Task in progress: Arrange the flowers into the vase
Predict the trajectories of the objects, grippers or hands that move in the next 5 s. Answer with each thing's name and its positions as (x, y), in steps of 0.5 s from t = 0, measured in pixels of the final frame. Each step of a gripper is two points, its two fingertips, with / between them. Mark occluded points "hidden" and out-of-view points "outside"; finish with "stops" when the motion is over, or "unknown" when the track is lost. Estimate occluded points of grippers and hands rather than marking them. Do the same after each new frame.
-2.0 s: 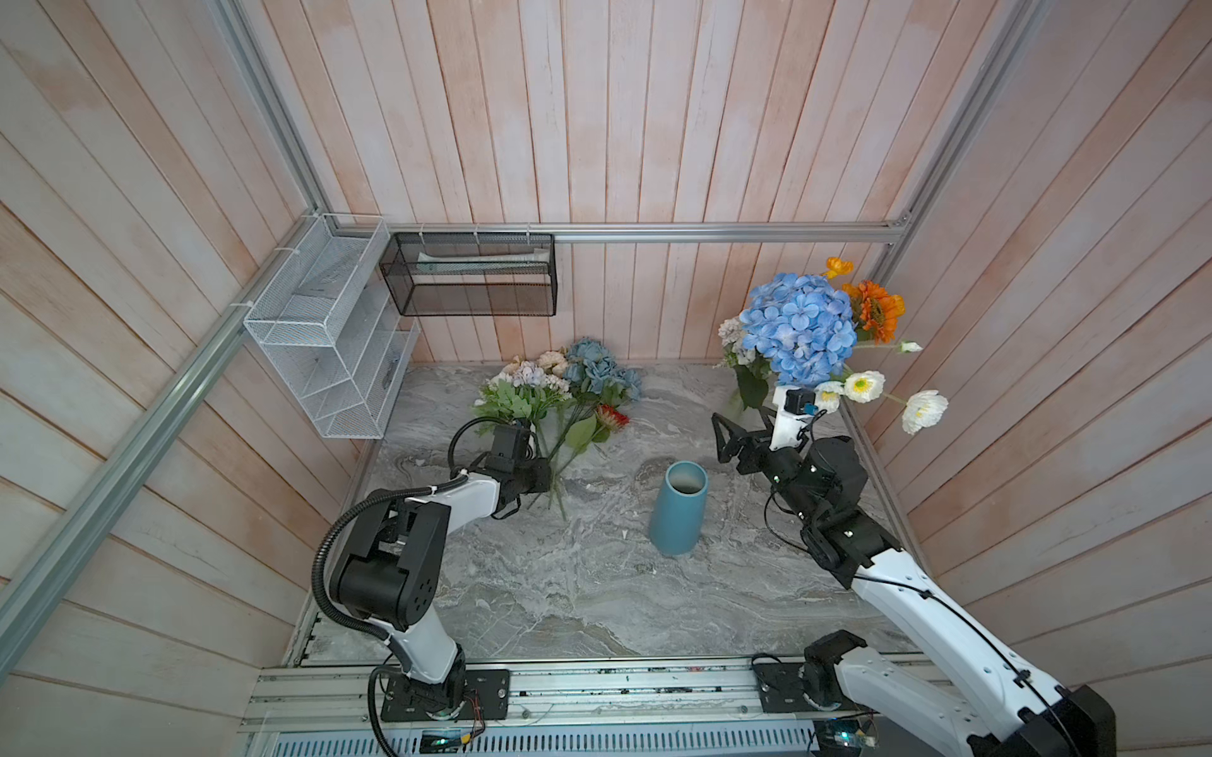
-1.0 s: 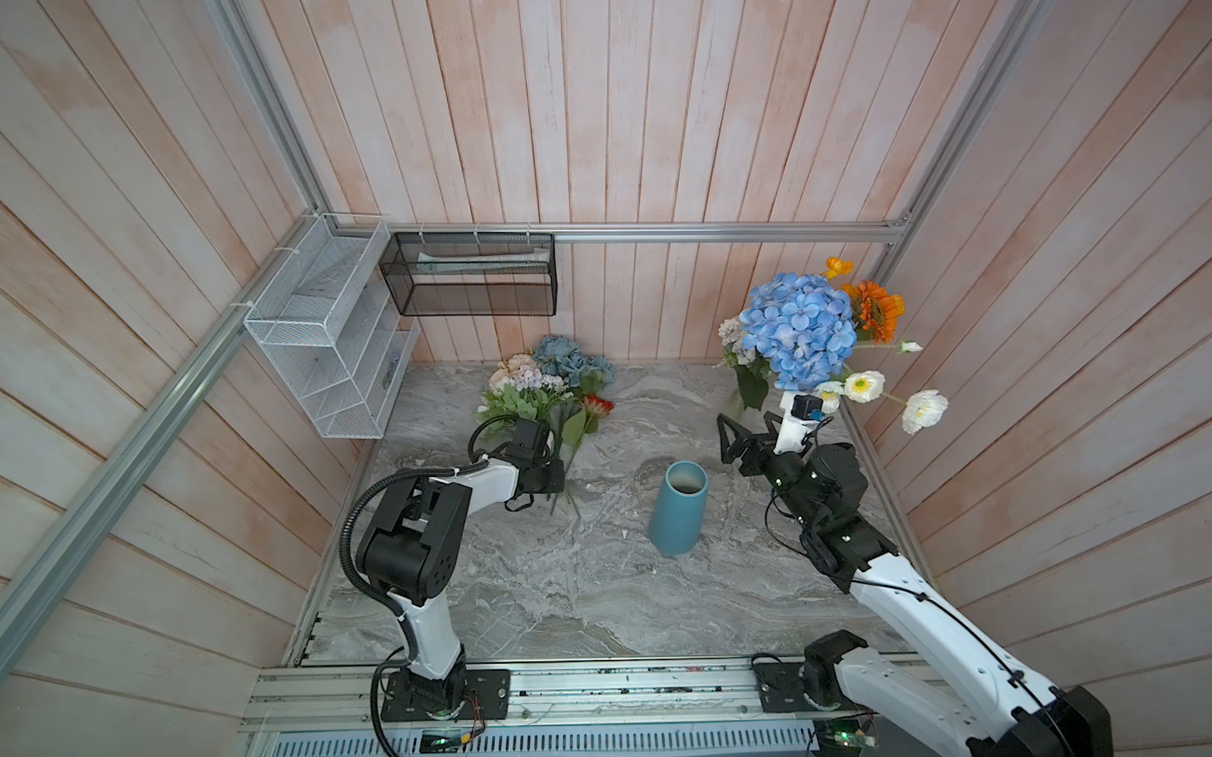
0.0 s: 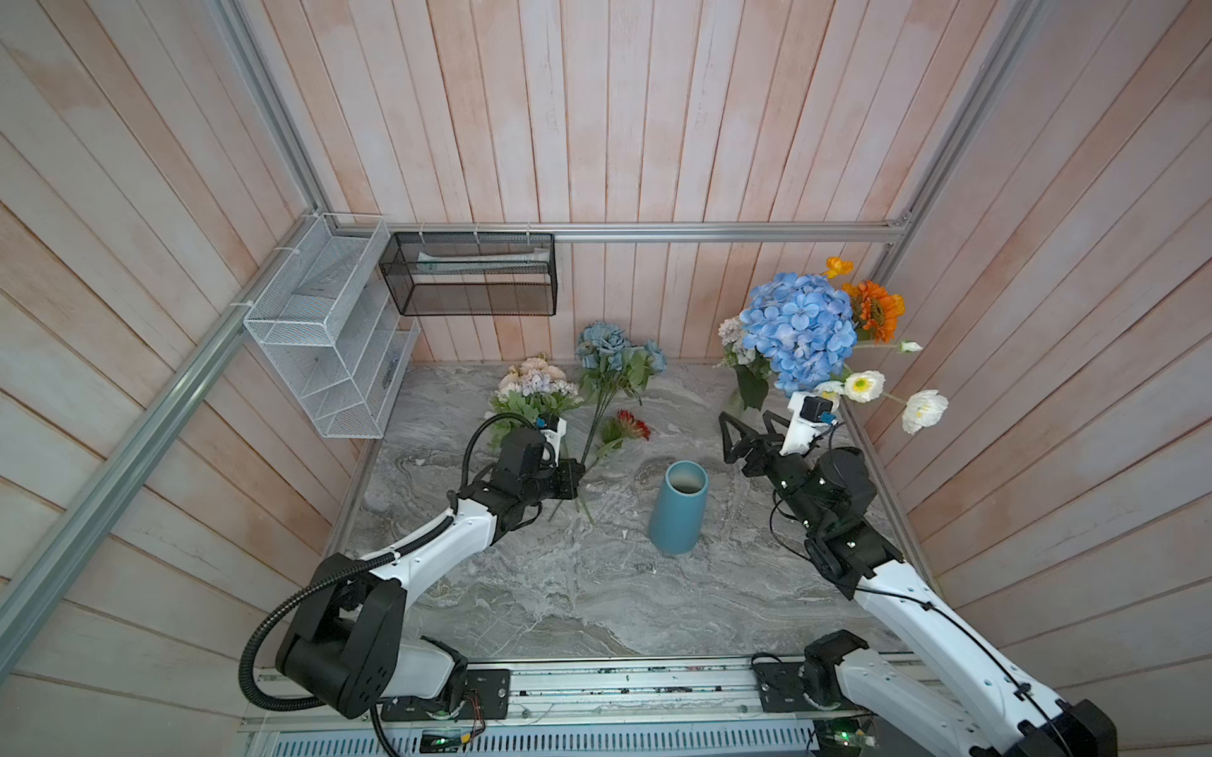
blue rose bouquet: (614, 375) (631, 342) (671, 302) (676, 294) (676, 281) (740, 254) (750, 273) (722, 324) (690, 374) (677, 410) (674, 414)
robot's left gripper: (582, 470)/(584, 470) (595, 451)/(597, 451) (615, 444)/(616, 445) (618, 452)/(620, 453) (578, 432)/(619, 447) (540, 449)/(581, 444) (544, 453)/(584, 447) (550, 454)/(590, 450) (550, 454)/(590, 450) (549, 455)/(589, 452) (565, 461)/(598, 468)
robot's right gripper: (723, 415)/(763, 414) (683, 406)/(709, 401) (630, 404)/(647, 398) (627, 395)/(628, 395) (625, 387)/(626, 387) (680, 353)/(682, 352) (688, 389)/(690, 388) (691, 424)/(693, 423) (672, 458)/(680, 453) (679, 458)/(693, 451) (695, 462)/(726, 447)

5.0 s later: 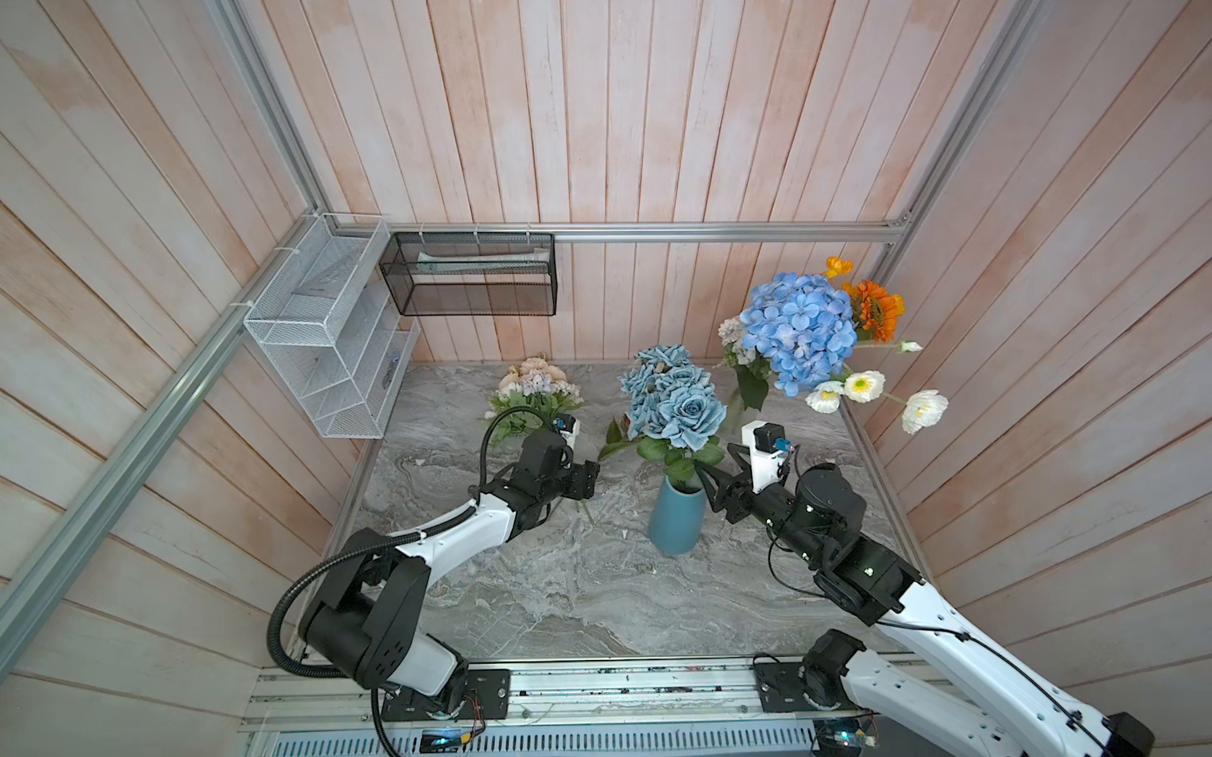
red sunflower stem: (617, 435) (617, 435) (616, 434) (609, 426) (609, 409) (597, 365) (587, 349) (604, 348) (633, 359) (679, 365) (765, 400)
robot's left gripper: (567, 462)/(599, 469) (585, 462)/(605, 470) (585, 468)/(599, 474) (592, 472)/(593, 473) (599, 455)/(600, 456) (586, 413)/(588, 413) (572, 388)/(573, 389) (600, 415)/(601, 416) (619, 422)/(620, 423) (588, 399)/(624, 443) (582, 440)/(619, 459)
robot's right gripper: (696, 462)/(727, 448) (726, 460)/(761, 456) (730, 450)/(762, 448) (729, 449)/(761, 446) (731, 444)/(762, 442) (733, 405)/(762, 395) (636, 404)/(653, 375) (603, 407)/(616, 379) (603, 401)/(604, 398) (629, 398)/(629, 396) (706, 438)/(707, 436)

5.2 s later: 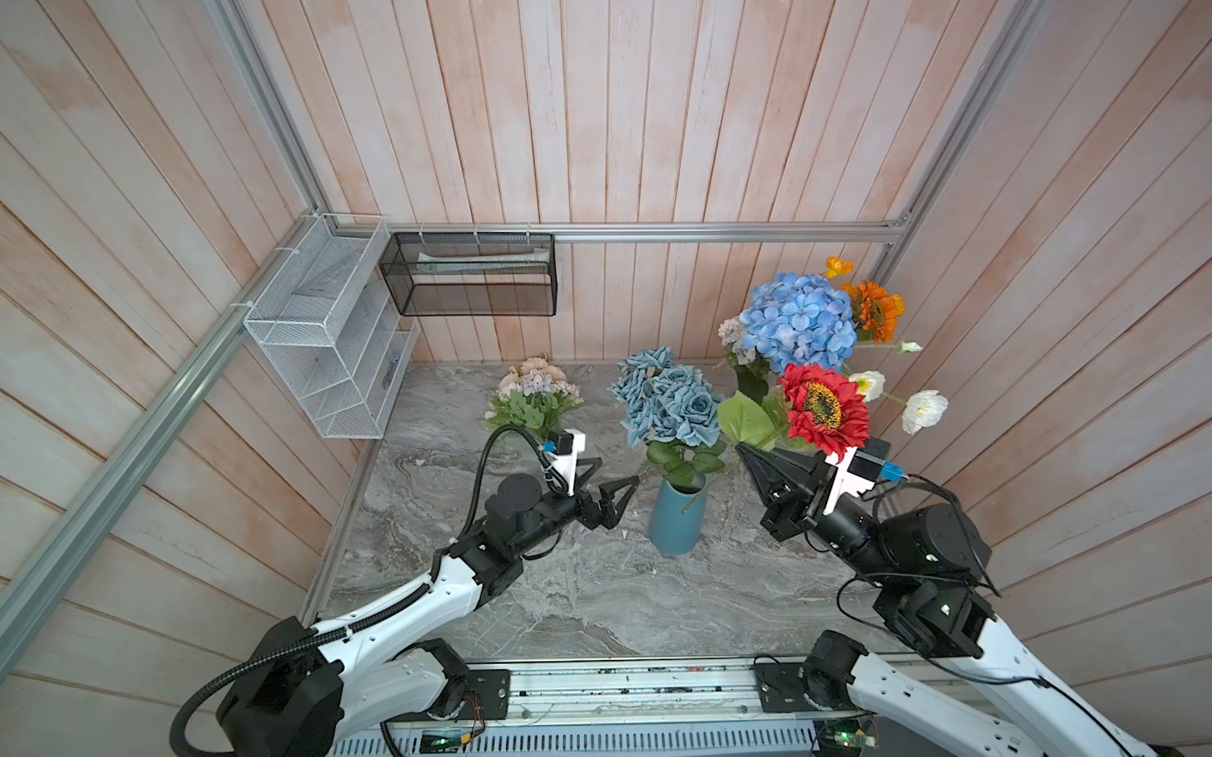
red sunflower stem: (797, 416) (809, 401) (809, 375) (769, 403) (736, 412) (724, 431) (723, 440) stops
robot's left gripper: (602, 461)/(638, 480) (651, 448)/(688, 473) (639, 425)/(680, 445) (636, 423)/(677, 443) (635, 427)/(675, 446) (632, 430)/(673, 448) (628, 429)/(669, 446) (620, 427)/(662, 443) (599, 434)/(641, 449) (541, 461)/(580, 463) (558, 492)/(580, 493)
robot's right gripper: (737, 442)/(738, 441) (767, 423)/(769, 422) (763, 398)/(765, 398) (732, 431)/(734, 430) (705, 446)/(706, 446) (696, 461)/(702, 458) (697, 469)/(720, 458) (742, 451)/(770, 436) (737, 410)/(763, 393) (727, 396)/(753, 378) (734, 399)/(762, 385)

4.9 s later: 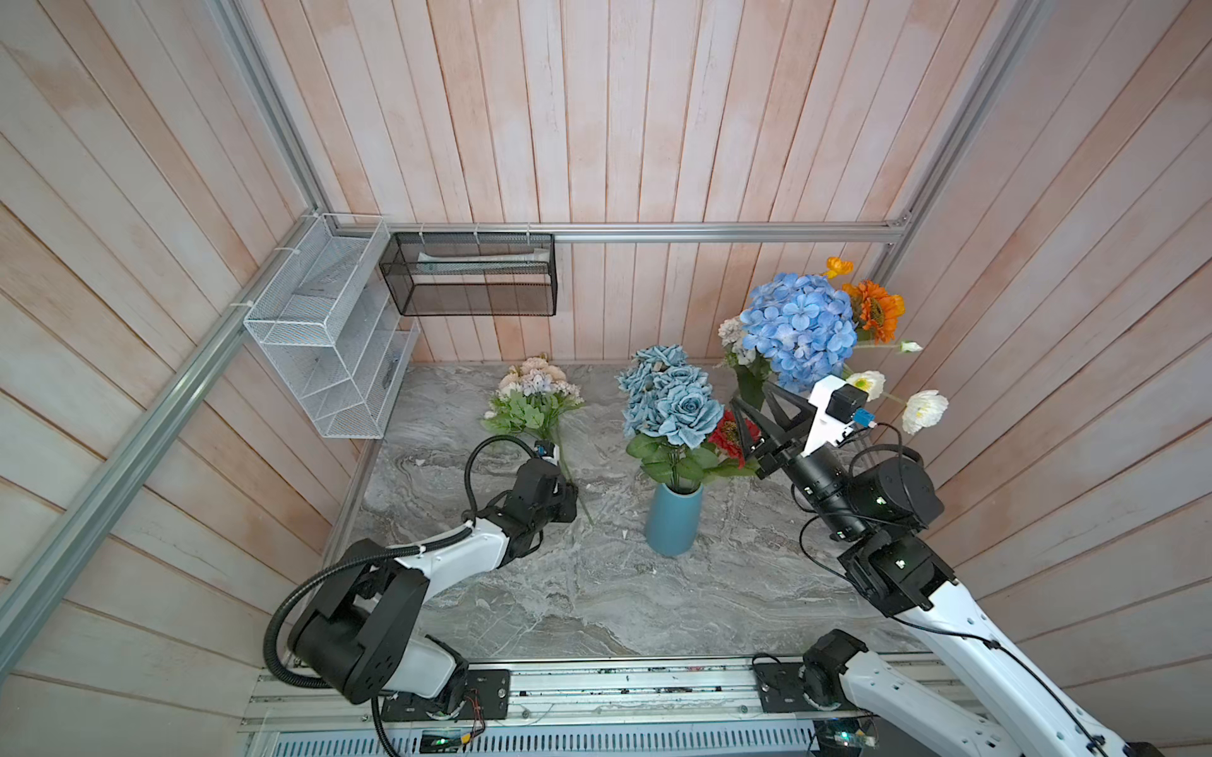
cream peony stem with bud: (542, 399) (542, 399) (595, 382) (609, 309) (614, 218) (685, 198) (708, 197) (728, 197) (773, 225) (817, 271) (790, 300)
robot's left gripper: (555, 490)/(577, 490) (571, 495)/(576, 495) (579, 484)/(580, 484) (596, 436)/(596, 436) (593, 399)/(594, 399) (625, 421)/(626, 422) (629, 428)/(629, 429) (608, 407)/(640, 445) (588, 440)/(623, 464) (643, 440)/(676, 465) (650, 415)/(686, 438)
robot's right gripper: (734, 399)/(761, 385) (742, 400)/(771, 387) (744, 400)/(773, 386) (735, 392)/(763, 376) (693, 370)/(713, 347) (642, 370)/(654, 345) (644, 360)/(644, 358) (651, 361)/(651, 360) (696, 414)/(697, 413) (728, 438)/(729, 437) (721, 421)/(722, 421)

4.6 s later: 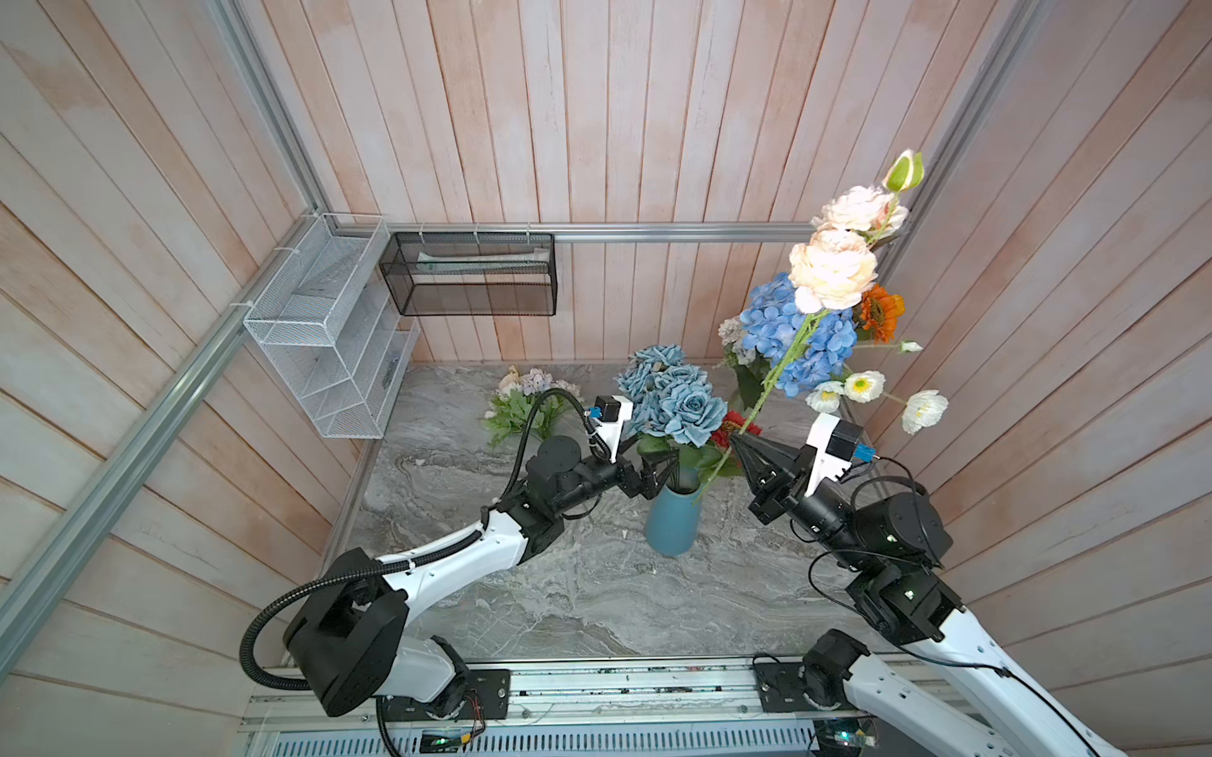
cream peony stem with bud: (826, 280) (781, 304) (754, 331) (753, 360) (767, 383) (759, 413) (747, 447) (754, 446) (763, 445) stops
robot's left gripper: (649, 428)/(683, 453) (650, 415)/(685, 438) (648, 414)/(683, 436) (648, 414)/(683, 437) (646, 414)/(681, 437) (644, 416)/(679, 439) (643, 416)/(678, 439) (636, 418)/(672, 441) (550, 438)/(591, 440) (537, 468)/(565, 460) (562, 463)/(585, 454)
robot's right gripper: (731, 434)/(732, 433) (713, 423)/(714, 422) (705, 444)/(706, 443) (705, 472)/(706, 471) (700, 483)/(701, 482) (700, 483)/(711, 474) (707, 465)/(713, 460) (704, 469)/(715, 462) (708, 489)/(732, 473) (713, 498)/(736, 489) (724, 491)/(748, 483)

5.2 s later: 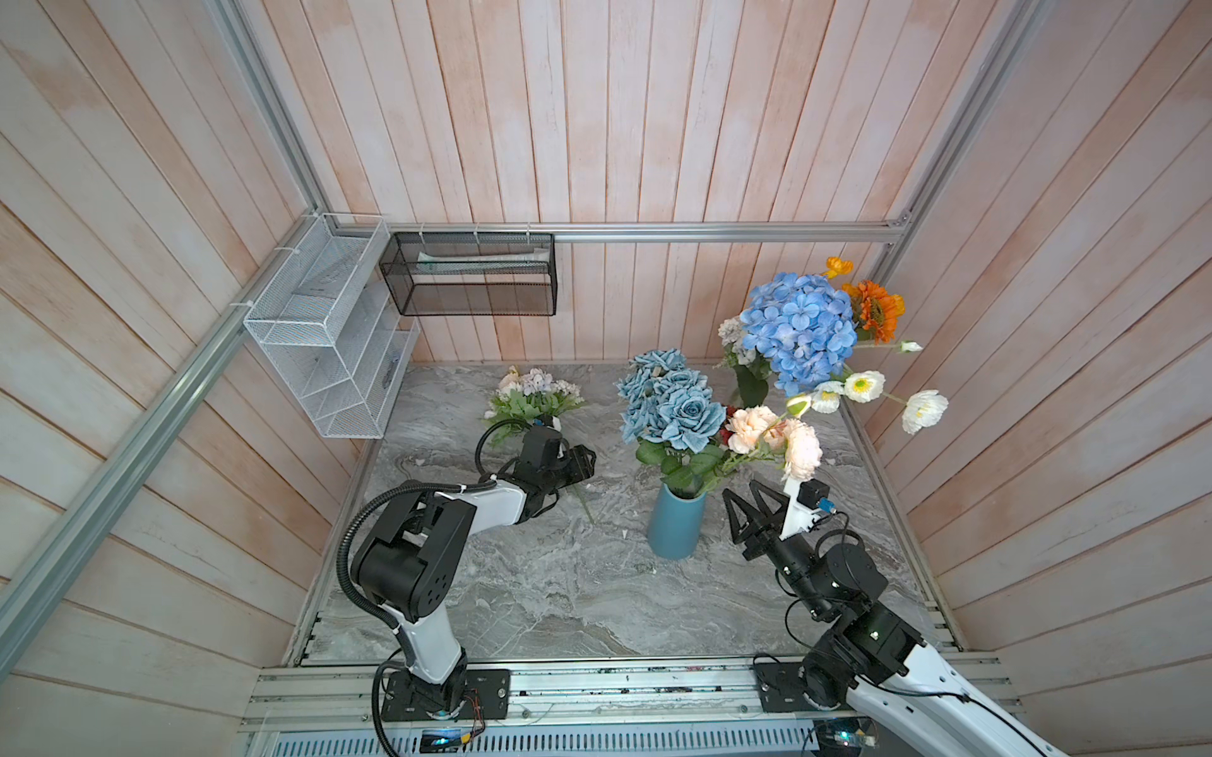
lilac flower bunch with green leaves: (536, 411) (532, 412) (530, 413) (530, 413) (532, 410) (505, 408) (495, 419) stops
pale pink rose stem: (526, 407) (528, 411) (529, 413) (530, 414) (534, 414) (538, 414) (540, 414) (540, 414) (540, 414) (545, 413) (566, 403)
robot's left gripper: (570, 464)/(594, 456) (552, 475)/(580, 466) (530, 451)/(558, 446) (539, 467)/(554, 465) (543, 468)/(544, 468) (520, 460)/(521, 459) (504, 479)/(515, 475) (504, 479)/(531, 470) (539, 465)/(564, 459) (554, 456)/(563, 455) (564, 453)/(566, 453)
robot's right gripper: (726, 490)/(750, 483) (728, 489)/(752, 482) (728, 489)/(753, 482) (729, 488)/(754, 481) (729, 485)/(754, 477) (725, 482)/(750, 475) (724, 481)/(749, 474) (725, 480)/(750, 473) (727, 479)/(752, 471) (730, 478)/(755, 470) (751, 466)/(779, 458)

